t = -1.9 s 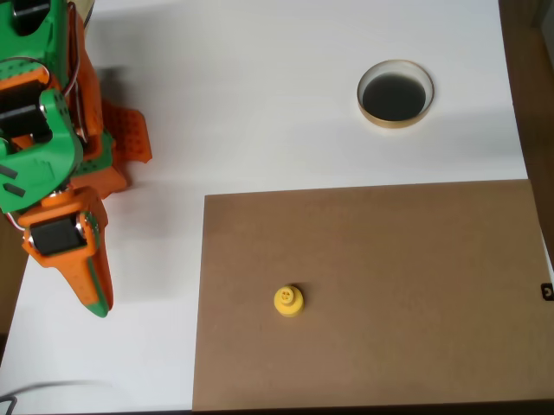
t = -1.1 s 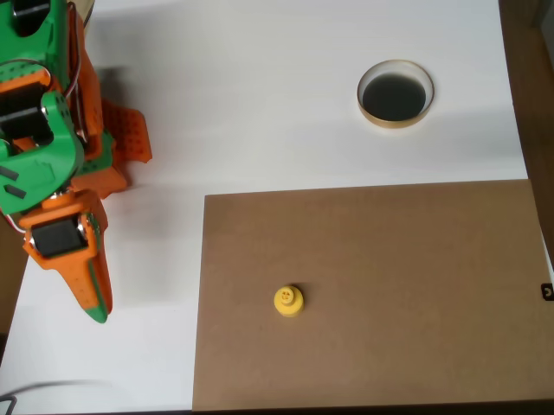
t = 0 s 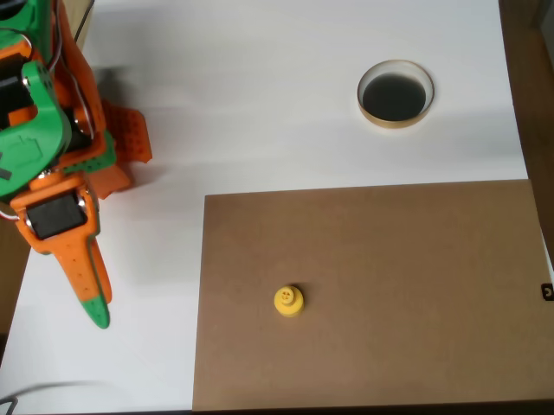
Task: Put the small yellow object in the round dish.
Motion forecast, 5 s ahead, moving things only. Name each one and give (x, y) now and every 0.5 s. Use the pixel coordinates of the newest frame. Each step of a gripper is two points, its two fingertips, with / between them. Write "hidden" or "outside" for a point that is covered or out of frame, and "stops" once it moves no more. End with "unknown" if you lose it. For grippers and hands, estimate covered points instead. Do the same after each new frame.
small yellow peg: (288, 301) (288, 301) (288, 301) (288, 301) (288, 301) (288, 301) (288, 301) (290, 300) (296, 286) (317, 241) (352, 157)
gripper: (109, 308)/(107, 329) (131, 314)/(137, 341) (171, 317)/(190, 349) (205, 318)/(235, 358) (233, 302)/(271, 344) (248, 288)/(286, 327) (268, 283)/(305, 315) (274, 290)/(304, 316) (277, 292)/(289, 303) (310, 239)/(327, 244) (339, 163)/(356, 160)

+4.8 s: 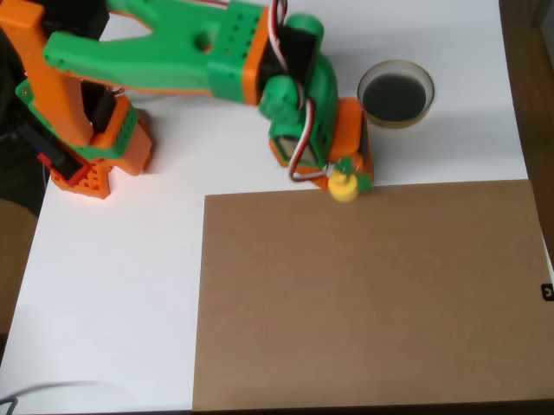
small yellow peg: (343, 186) (367, 115) (380, 86) (387, 85) (393, 83) stops
gripper: (333, 188)/(350, 188) (356, 118)/(372, 112) (373, 88)/(388, 81) (381, 97)/(396, 91) (382, 86)/(406, 76) (373, 113)/(411, 95) (301, 166)/(344, 146) (240, 259)/(280, 261) (160, 305)/(176, 326) (95, 329)/(84, 359) (63, 330)/(43, 350)

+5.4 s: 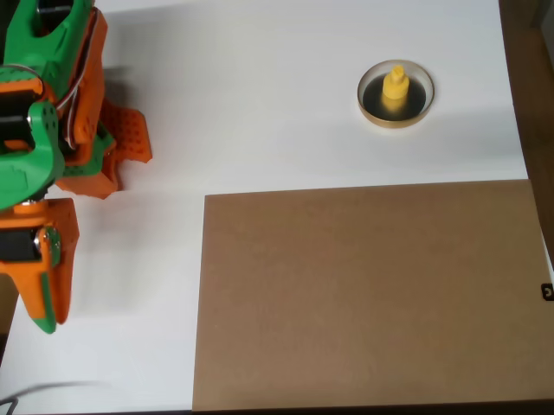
gripper: (59, 327)/(56, 330) (50, 338)/(48, 339) (59, 337)/(58, 338) (56, 338)/(49, 343) (62, 337)/(61, 338) stops

